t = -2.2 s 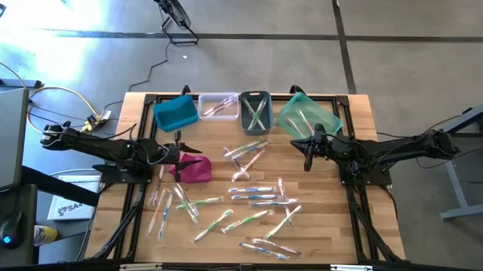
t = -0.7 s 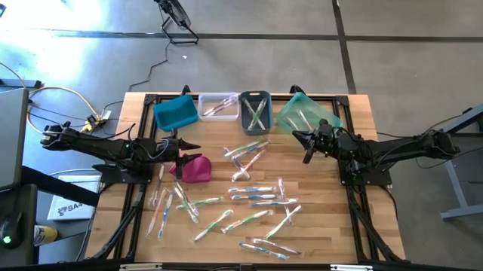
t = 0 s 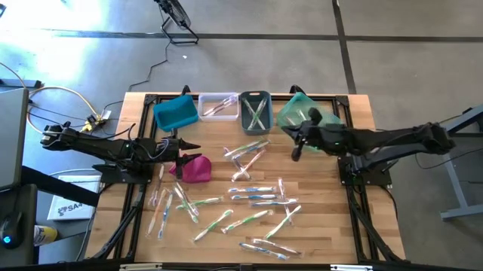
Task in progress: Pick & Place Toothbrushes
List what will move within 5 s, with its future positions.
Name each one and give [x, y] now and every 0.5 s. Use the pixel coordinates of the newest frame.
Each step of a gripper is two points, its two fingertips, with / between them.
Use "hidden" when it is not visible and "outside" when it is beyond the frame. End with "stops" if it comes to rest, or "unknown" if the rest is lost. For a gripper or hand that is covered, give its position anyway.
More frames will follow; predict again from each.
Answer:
robot's right gripper: [281, 128]/[282, 128] [265, 144]/[265, 144] [260, 162]/[260, 162] [258, 172]/[258, 172] [256, 187]/[256, 179] [255, 190]/[255, 182] [257, 191]/[258, 183] [260, 192]/[261, 184] [259, 191]/[259, 183] [259, 190]/[259, 185] [259, 188]/[259, 187]

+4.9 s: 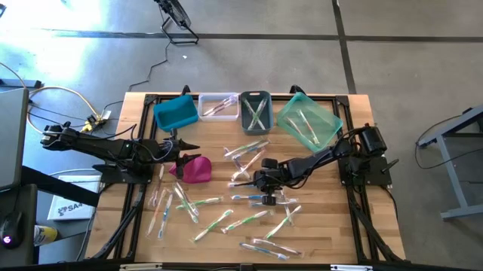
wrapped blue toothbrush: [252, 184] [250, 173] [246, 159] [240, 146] [236, 144] stops
robot's left gripper: [200, 147]/[201, 154] [201, 145]/[202, 151] [200, 141]/[202, 148] [200, 139]/[201, 145] [208, 140]/[210, 147] [216, 140]/[217, 148] [223, 141]/[224, 149] [229, 137]/[230, 145] [232, 140]/[232, 148] [232, 143]/[232, 144] [232, 144]/[232, 144]
robot's right gripper: [259, 188]/[259, 187] [258, 183]/[258, 183] [257, 161]/[257, 160] [248, 145]/[248, 145] [244, 146]/[244, 146] stops

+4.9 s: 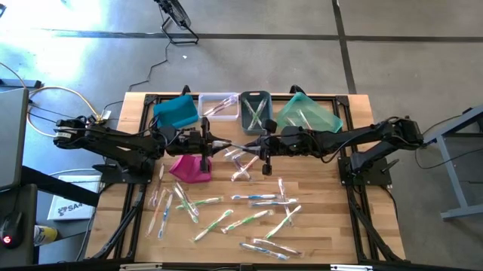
wrapped blue toothbrush: [235, 146] [235, 147] [224, 137] [211, 129] [203, 123] [196, 119] [184, 111] [178, 107] stops
robot's left gripper: [232, 144]/[232, 144] [232, 144]/[232, 145] [227, 135]/[227, 136] [216, 126]/[216, 126] [206, 120]/[207, 121] [198, 112]/[198, 113] [191, 103]/[191, 104] [179, 97]/[179, 97] [173, 105]/[174, 105] [169, 109]/[170, 110] [165, 103]/[172, 107]
robot's right gripper: [244, 149]/[244, 146] [248, 152]/[249, 140] [265, 151]/[267, 139] [274, 150]/[275, 146] [274, 145]/[274, 144] [274, 139]/[274, 139] [268, 132]/[268, 132] [266, 125]/[267, 125] [265, 131]/[265, 131] stops

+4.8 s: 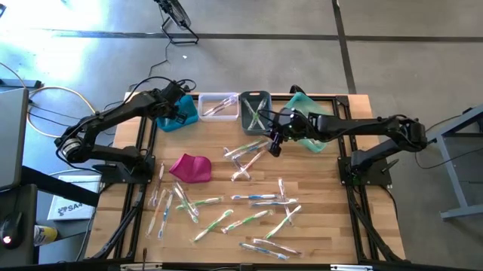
robot's left gripper: [167, 108]/[171, 111] [177, 97]/[184, 101] [178, 95]/[185, 100] [186, 99]/[188, 101] [193, 105]/[193, 105] [200, 115]/[200, 116] [207, 134]/[207, 135] [207, 139]/[207, 139] stops
robot's right gripper: [263, 134]/[263, 134] [263, 134]/[263, 134] [263, 134]/[263, 134] [263, 134]/[263, 134] [263, 134]/[263, 134] [263, 136]/[263, 136] [265, 148]/[265, 148] [270, 156]/[270, 156] [273, 157]/[273, 157] [278, 157]/[278, 157] [281, 165]/[281, 165]

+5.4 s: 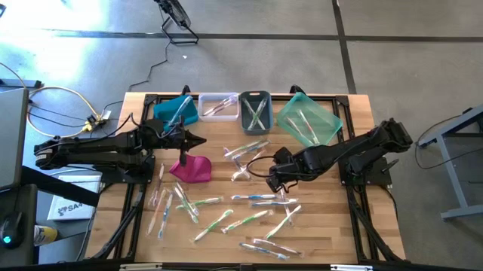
wrapped pale toothbrush: [285, 200] [285, 200] [285, 200] [285, 200] [285, 200] [291, 199] [287, 186] [282, 175] [276, 163] [273, 148] [272, 136]
wrapped green toothbrush: [283, 222] [283, 222] [283, 222] [283, 222] [283, 222] [291, 221] [289, 214] [288, 209] stops
robot's right gripper: [281, 173]/[281, 173] [280, 180]/[286, 177] [280, 184]/[287, 181] [280, 184]/[288, 181] [279, 184]/[285, 182] [282, 183]/[283, 183] [279, 177]/[279, 177] [275, 160]/[275, 160] [270, 149]/[270, 149] [269, 137]/[270, 137] [264, 127]/[265, 126]

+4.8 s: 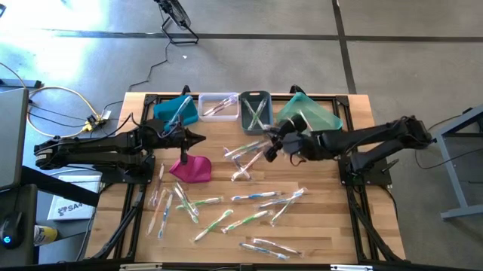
wrapped pale toothbrush: [271, 137] [274, 133] [271, 131] [268, 129] [261, 133] [251, 140] stops
robot's left gripper: [206, 138]/[206, 138] [207, 137]/[207, 137] [211, 131]/[211, 131] [214, 128]/[215, 133] [217, 129]/[218, 135] [226, 133]/[226, 139] [243, 137]/[242, 143] [250, 138]/[249, 145] stops
robot's right gripper: [266, 130]/[267, 130] [264, 125]/[264, 124] [263, 123]/[263, 123] [261, 121]/[261, 120] [249, 128]/[249, 127] [242, 133]/[242, 132] stops

